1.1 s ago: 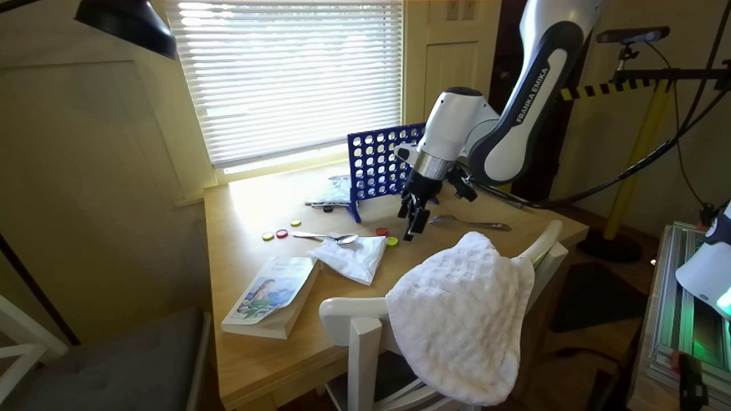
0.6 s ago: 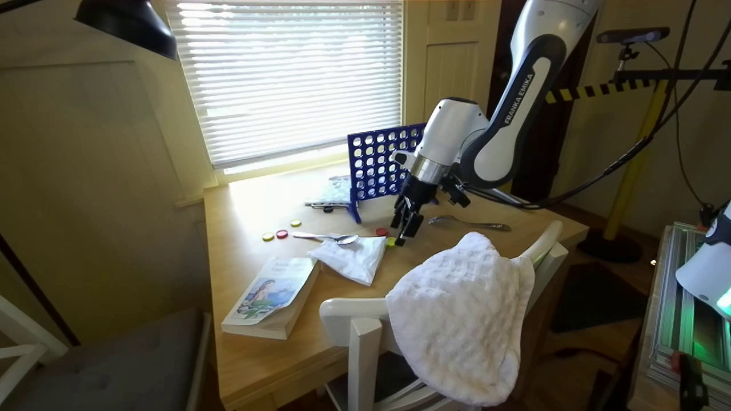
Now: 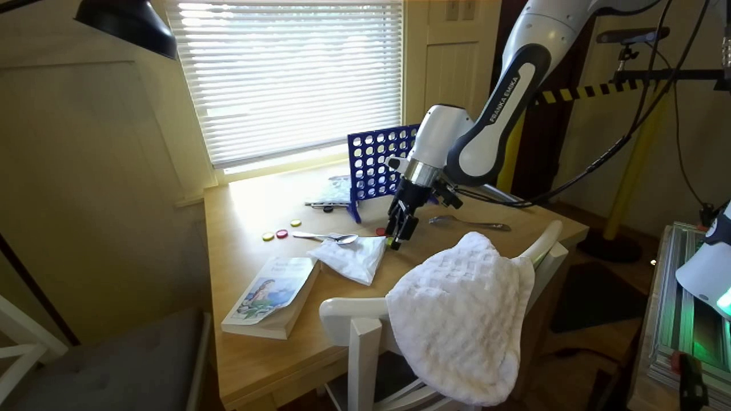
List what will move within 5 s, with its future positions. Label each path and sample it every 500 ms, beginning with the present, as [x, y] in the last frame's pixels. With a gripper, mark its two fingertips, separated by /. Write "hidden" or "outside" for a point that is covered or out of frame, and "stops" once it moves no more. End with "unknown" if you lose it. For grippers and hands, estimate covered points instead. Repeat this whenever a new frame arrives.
yellow game disc: [392, 241] [391, 242] [385, 231] [378, 219] [374, 205] [382, 174] [385, 142] [382, 122] [384, 111] [391, 94] [395, 97]
gripper: [388, 234]/[394, 248] [387, 237]/[393, 249] [387, 241]/[390, 248] [375, 231]/[378, 238] [371, 202]/[373, 211] [383, 158]/[380, 167] [390, 141]/[384, 151] [384, 113]/[377, 123] [376, 103]/[368, 113] [404, 87]/[394, 95] [416, 89]/[406, 97]

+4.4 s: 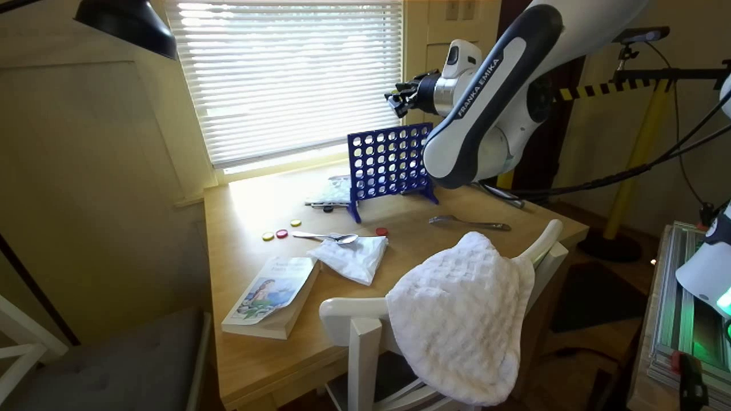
yellow game disc: [391, 94] [394, 96] [398, 99] [401, 102] [399, 110] [401, 117] stops
gripper: [395, 88]/[386, 96] [417, 88]/[407, 96] [413, 95]/[403, 101] [407, 97]/[397, 103] [405, 108]/[395, 112] [405, 114]/[396, 118] stops

